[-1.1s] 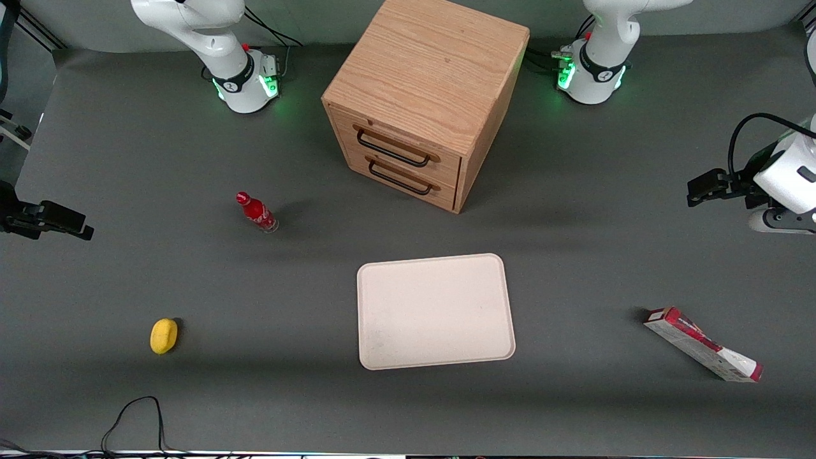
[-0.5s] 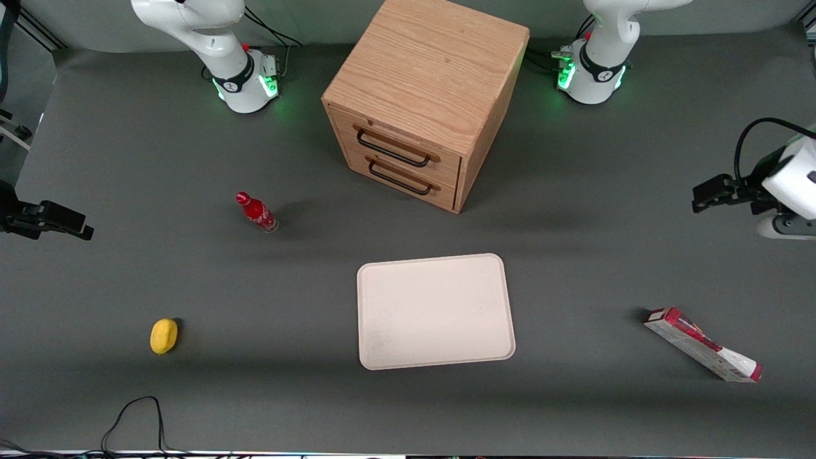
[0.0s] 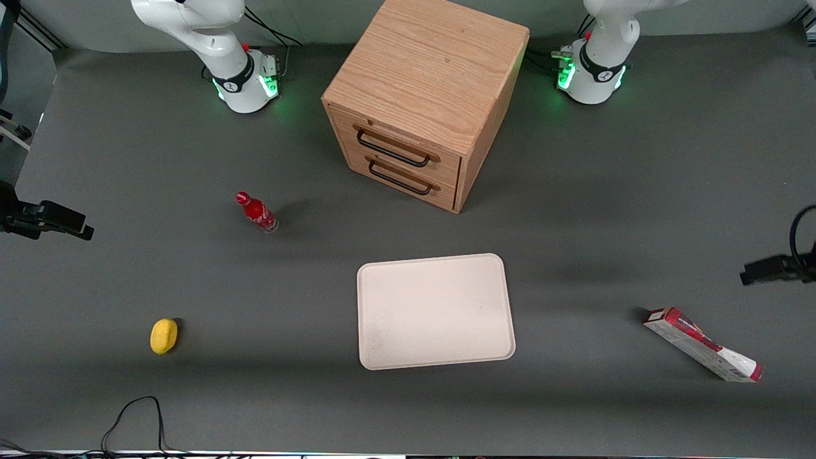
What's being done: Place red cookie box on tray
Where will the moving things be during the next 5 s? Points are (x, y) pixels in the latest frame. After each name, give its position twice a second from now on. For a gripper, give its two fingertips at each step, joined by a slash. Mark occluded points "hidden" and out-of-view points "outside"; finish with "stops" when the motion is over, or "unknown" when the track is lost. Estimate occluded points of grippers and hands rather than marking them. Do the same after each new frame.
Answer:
red cookie box: (702, 344) (702, 344) (702, 344) (702, 344) (702, 344) (702, 345) (708, 347) (744, 331) (755, 302) (690, 282) (571, 257)
gripper: (744, 282)/(799, 280) (748, 331)/(801, 328) (747, 339)/(793, 327) (750, 352)/(777, 322) (708, 362)/(731, 334) (697, 357)/(711, 338) (705, 349)/(706, 348) (753, 333)/(753, 332) (808, 290)/(809, 289) (707, 278)/(708, 278) (560, 248)/(562, 248)

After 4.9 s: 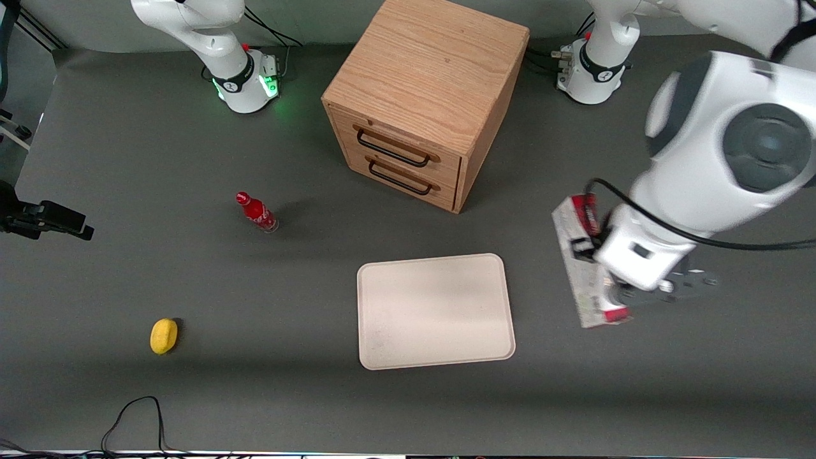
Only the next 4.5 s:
red cookie box: (592, 261) (519, 245) (494, 290) (488, 301) (488, 305) stops
gripper: (593, 258)/(595, 258) (515, 238)/(517, 238) (493, 288)/(494, 288) (484, 300)/(485, 300) (486, 306)/(487, 306) (480, 305)/(505, 303) (510, 255)/(558, 248) (593, 227)/(645, 217) (651, 220)/(703, 213) (684, 226)/(735, 220)

